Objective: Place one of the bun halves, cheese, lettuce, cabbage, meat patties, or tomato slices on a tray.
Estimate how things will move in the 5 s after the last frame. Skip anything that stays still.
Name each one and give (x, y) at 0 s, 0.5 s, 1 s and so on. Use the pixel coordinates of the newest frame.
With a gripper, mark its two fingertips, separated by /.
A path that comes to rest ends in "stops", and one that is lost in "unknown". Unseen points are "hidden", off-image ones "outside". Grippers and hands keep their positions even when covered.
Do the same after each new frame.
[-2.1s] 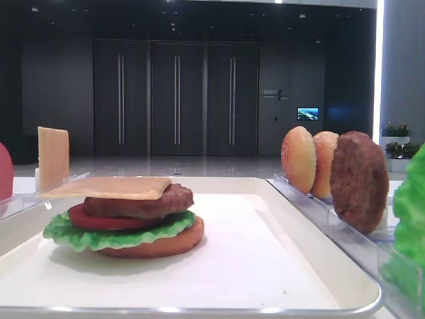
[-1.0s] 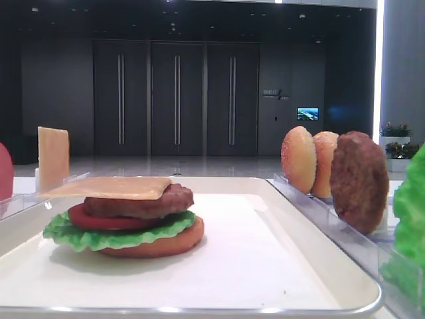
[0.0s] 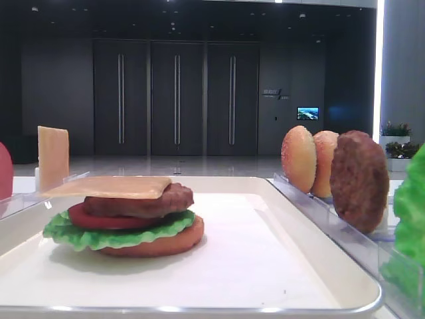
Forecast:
sesame top bun half: (299, 160) (299, 160) (299, 160) (299, 160) (299, 160) (296, 148) (284, 116) (257, 94) (179, 79) (110, 61) (115, 108)
robot's right gripper: outside outside (315, 86)/(335, 85) (293, 115)/(321, 114) (286, 143)/(314, 143) (288, 160)/(305, 160) (271, 104)/(285, 104) (242, 88)/(260, 89) (151, 64)/(174, 75) (116, 35)/(132, 55) (108, 111)/(124, 128)

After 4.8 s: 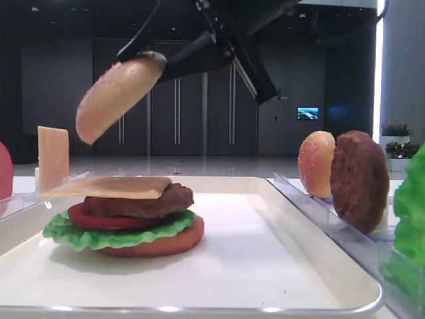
sesame top bun half: (120, 97) (109, 120) (101, 134) (97, 133) (101, 142) (105, 151) (117, 163) (123, 169) stops
robot's right gripper: (112, 70)/(128, 89) (101, 118)/(117, 136) (91, 109)/(107, 128) (88, 109)/(104, 128) (95, 125)/(112, 144) (94, 126)/(115, 149) (102, 118)/(145, 165) (128, 147)/(179, 190) (131, 111)/(180, 148) (281, 110)/(327, 113) outside

